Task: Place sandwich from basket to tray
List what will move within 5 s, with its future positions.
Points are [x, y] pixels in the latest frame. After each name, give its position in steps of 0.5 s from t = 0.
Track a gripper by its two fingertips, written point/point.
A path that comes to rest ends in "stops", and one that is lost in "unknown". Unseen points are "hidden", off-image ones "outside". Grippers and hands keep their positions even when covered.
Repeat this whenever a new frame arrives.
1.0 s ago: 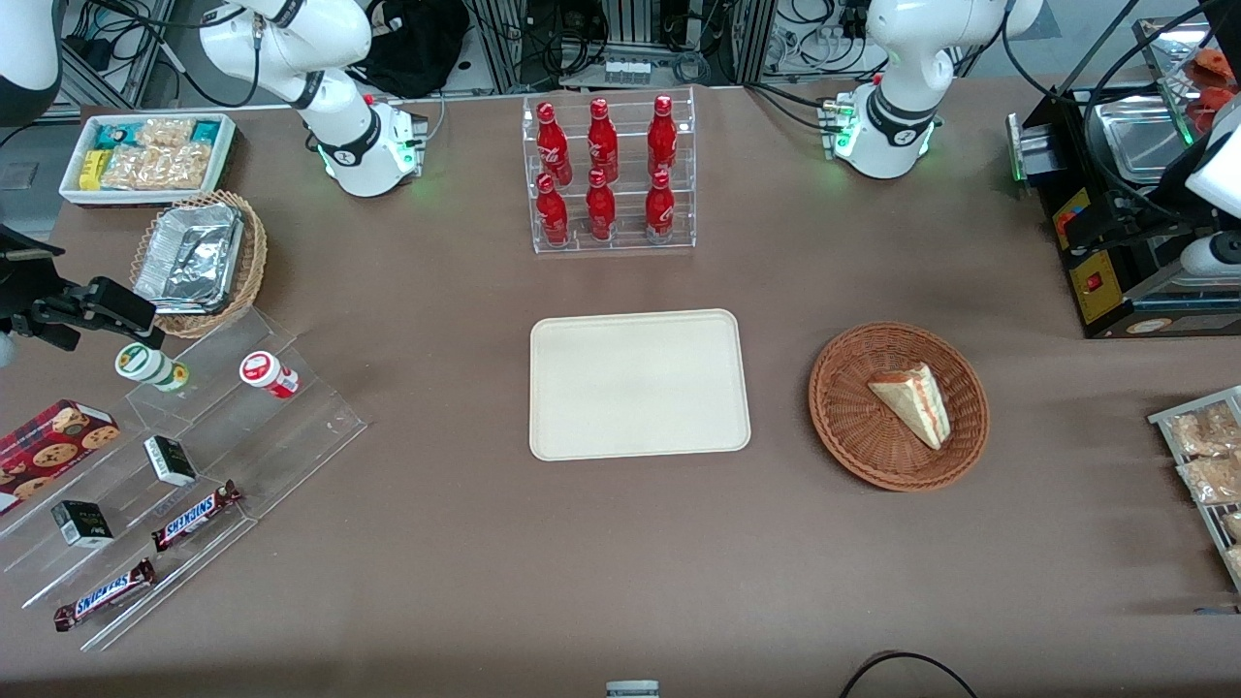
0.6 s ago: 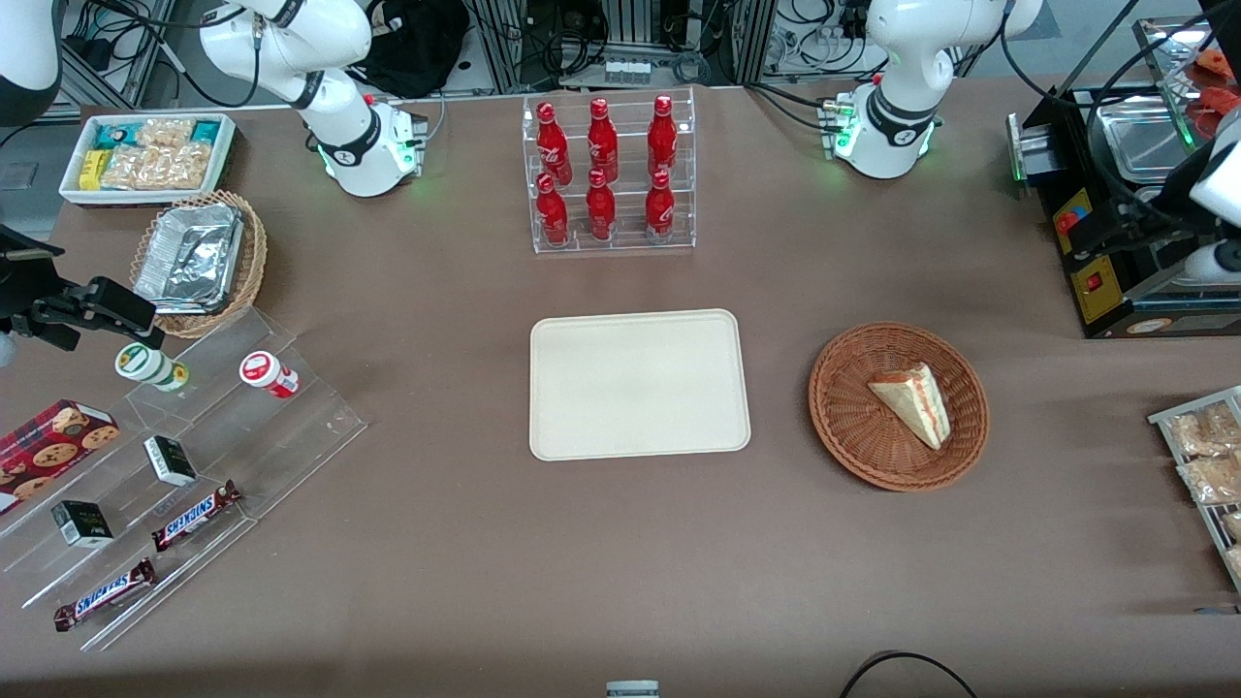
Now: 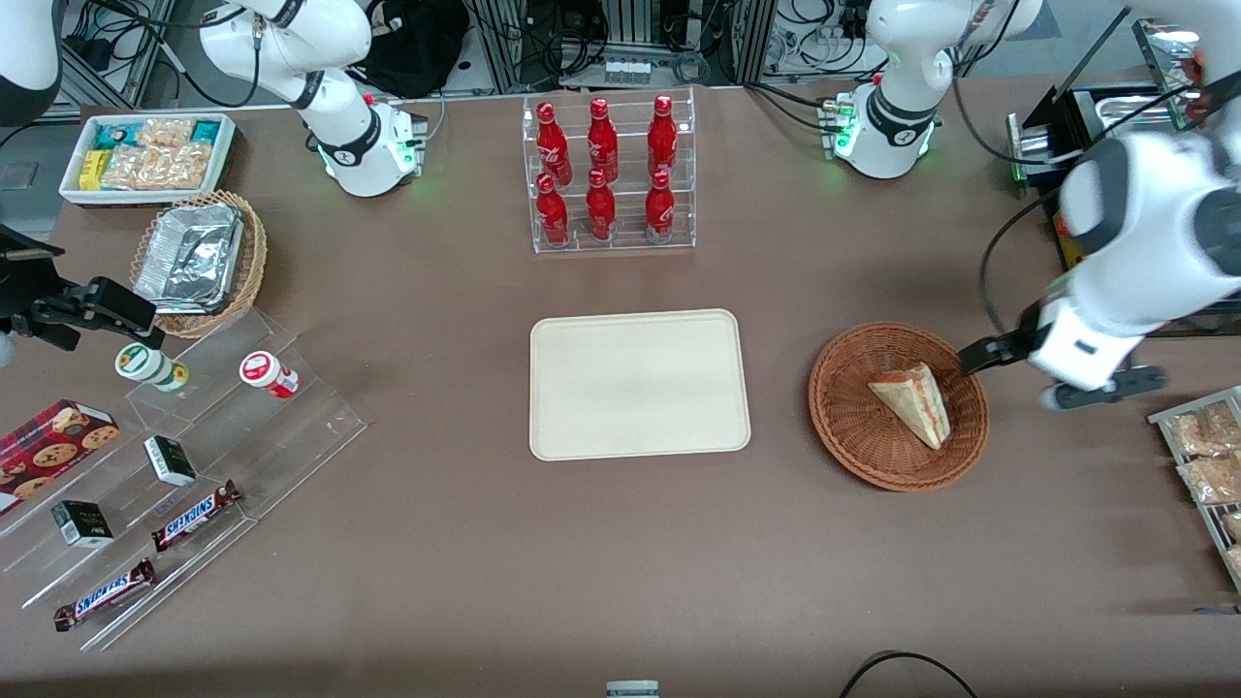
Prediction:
triangular sandwich: [915, 401] [915, 401] [915, 401] [914, 400] [885, 394] [744, 376] [660, 370] [654, 368] stops
gripper: [970, 368]/[1031, 354] [909, 377]/[956, 355] [895, 386]/[940, 364] [914, 396]/[933, 386] [892, 381]/[900, 377] [723, 343]/[732, 342] [651, 349]/[658, 348] [640, 349]/[649, 349] [636, 354]/[679, 352] [745, 334]/[809, 319] [952, 268]/[1031, 257]

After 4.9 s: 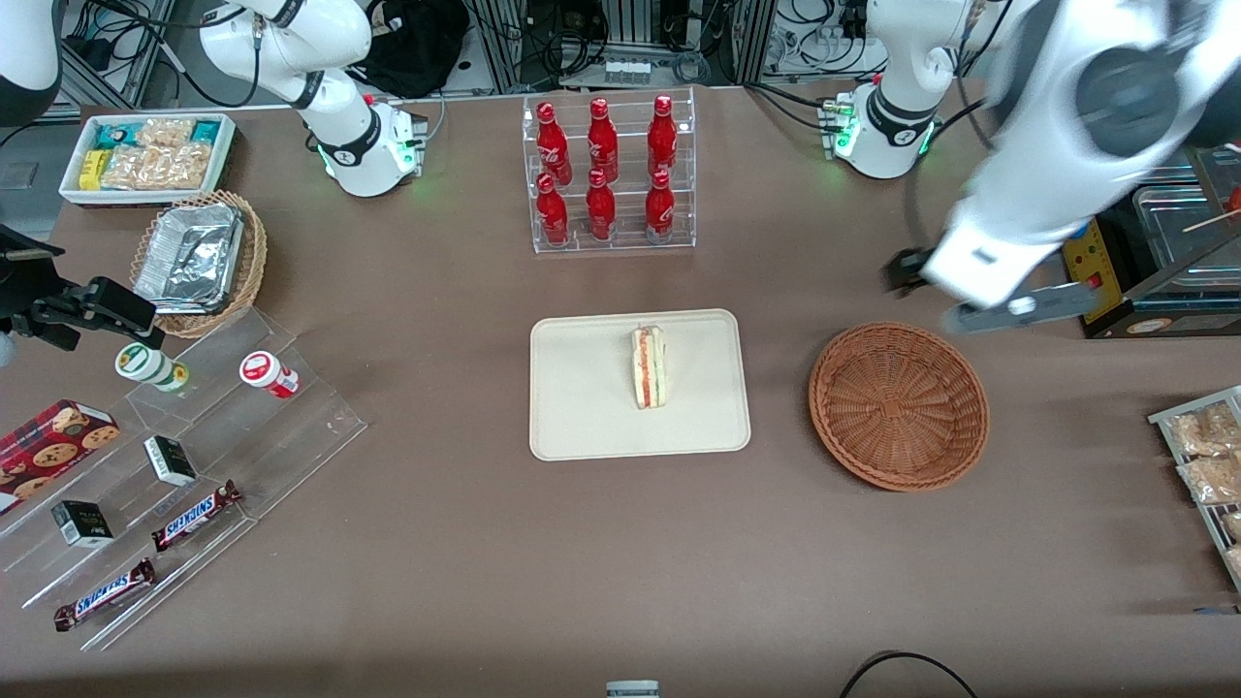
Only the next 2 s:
gripper: [898, 292]/[973, 279] [1026, 234]/[1111, 227] [1027, 237]/[1113, 231] [1048, 234]/[1139, 229] [1063, 238]/[1155, 231]

